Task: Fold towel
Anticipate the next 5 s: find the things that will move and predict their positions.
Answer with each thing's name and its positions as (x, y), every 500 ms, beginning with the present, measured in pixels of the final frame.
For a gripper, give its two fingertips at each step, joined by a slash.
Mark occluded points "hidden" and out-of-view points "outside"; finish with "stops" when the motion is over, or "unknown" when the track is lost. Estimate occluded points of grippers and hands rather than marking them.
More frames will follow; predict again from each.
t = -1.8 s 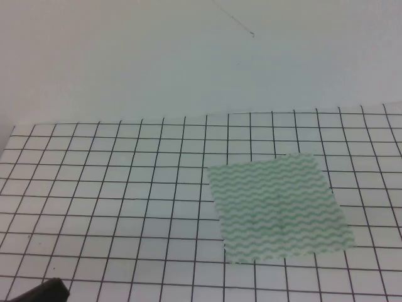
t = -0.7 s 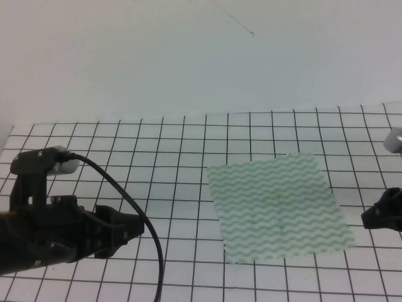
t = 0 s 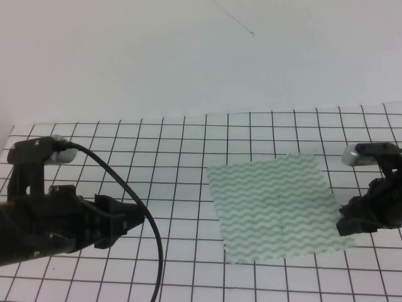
left gripper: (143, 220)/(142, 208) (144, 221)/(142, 208) (146, 225)/(144, 211) (148, 227)/(146, 214) (149, 228)/(147, 214) (149, 228)/(147, 215) (149, 230)/(147, 217) (150, 233)/(149, 219) stops
right gripper: (340, 235)/(337, 223) (340, 238)/(336, 227) (339, 238)/(335, 227) (340, 230)/(337, 219) (343, 229)/(339, 218) (338, 237)/(334, 225) (338, 238)/(334, 228) (336, 227)/(332, 217) (335, 219)/(330, 209) (337, 230)/(332, 220) (340, 242)/(335, 231)

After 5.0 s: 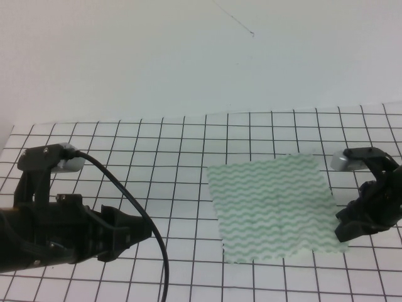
green wavy-striped towel: (276, 209) (276, 209) (276, 209) (276, 209) (276, 209) (275, 209) (274, 209) (266, 203) (266, 194) (268, 187) (268, 187)
left gripper: (151, 235)/(150, 221) (151, 235)/(150, 221) (152, 237)/(150, 223) (154, 242)/(152, 228) (154, 243)/(153, 229) (154, 243)/(153, 229) (154, 244)/(153, 230) (154, 244)/(153, 231) (154, 248)/(153, 234) (154, 249)/(153, 235) (153, 245)/(151, 231)
right gripper: (340, 242)/(335, 231) (331, 209)/(327, 198) (338, 226)/(332, 216) (331, 241)/(326, 231) (343, 237)/(337, 226) (341, 241)/(333, 226) (335, 245)/(326, 226) (326, 207)/(319, 191) (317, 186)/(310, 174) (319, 177)/(309, 167) (324, 162)/(317, 151)

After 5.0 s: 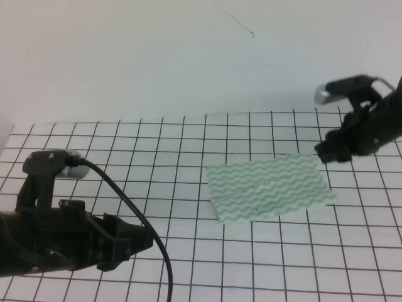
green wavy-striped towel: (268, 187) (268, 187) (268, 187) (268, 187) (268, 187) (270, 185) (271, 182) stops
left gripper: (153, 245)/(151, 231) (147, 230)/(147, 216) (150, 227)/(151, 215) (150, 227)/(151, 215) (150, 227)/(151, 215) (150, 227)/(152, 215) (150, 228)/(152, 216) (153, 220)/(155, 208) (184, 187)/(186, 176) (217, 167)/(219, 157) (225, 178)/(226, 168)
right gripper: (324, 162)/(317, 151) (331, 165)/(309, 155) (335, 180)/(312, 167) (333, 188)/(311, 175) (332, 193)/(311, 179) (331, 182)/(312, 165) (329, 177)/(311, 161) (328, 168)/(311, 154) (329, 160)/(308, 150) (329, 158)/(305, 151) (329, 157)/(305, 150)

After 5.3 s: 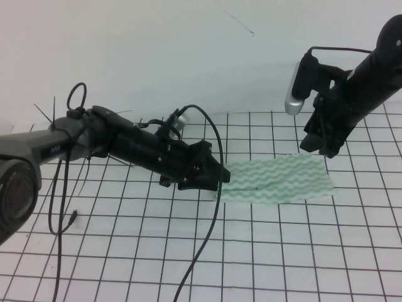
green wavy-striped towel: (272, 181) (272, 181) (272, 181) (272, 181) (270, 180) (265, 179) (263, 179) (263, 179) stops
left gripper: (229, 182)/(229, 172) (221, 178)/(237, 166) (212, 169)/(226, 163) (225, 176)/(231, 168) (220, 174)/(224, 166) (216, 167)/(220, 160) (220, 171)/(225, 163) (218, 145)/(232, 139) (215, 92)/(223, 83) (201, 76)/(207, 63) (194, 97)/(200, 82)
right gripper: (329, 157)/(303, 149) (326, 155)/(301, 148) (326, 155)/(301, 148) (324, 155)/(299, 148) (322, 155)/(298, 148) (322, 154)/(298, 147) (316, 150)/(297, 144) (319, 150)/(311, 144) (317, 163)/(312, 155) (312, 173)/(308, 165) (300, 176)/(296, 169)

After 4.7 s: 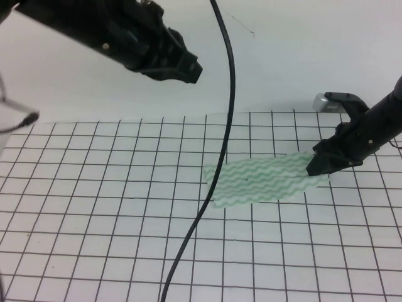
green wavy-striped towel: (263, 179) (258, 180) (253, 181) (247, 181) stops
left gripper: (195, 82)/(202, 69) (194, 107)/(198, 91) (192, 131)/(195, 112) (190, 155)/(192, 133) (189, 160)/(192, 138) (189, 165)/(193, 144) stops
right gripper: (310, 176)/(307, 169) (294, 176)/(289, 169) (277, 177)/(272, 169) (260, 177)/(255, 169) (238, 177)/(233, 170) (250, 180)/(240, 172) (257, 190)/(242, 181) (254, 176)/(238, 169) (253, 177)/(237, 168) (255, 187)/(238, 180) (255, 183)/(236, 177)

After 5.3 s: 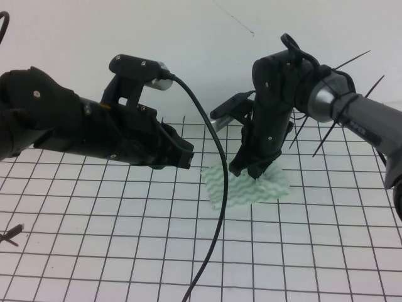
left gripper: (190, 168)/(193, 147) (189, 169)/(193, 148) (185, 169)/(191, 146) (180, 168)/(188, 144) (174, 168)/(183, 142) (164, 170)/(169, 139) (162, 169)/(165, 137) stops
right gripper: (254, 178)/(234, 173) (256, 179)/(236, 174) (273, 138)/(255, 132) (290, 97)/(274, 91) (304, 84)/(290, 74) (303, 186)/(291, 153) (290, 224)/(271, 198) (281, 223)/(263, 196) (275, 221)/(262, 187) (258, 205)/(251, 168) (246, 199)/(239, 164)

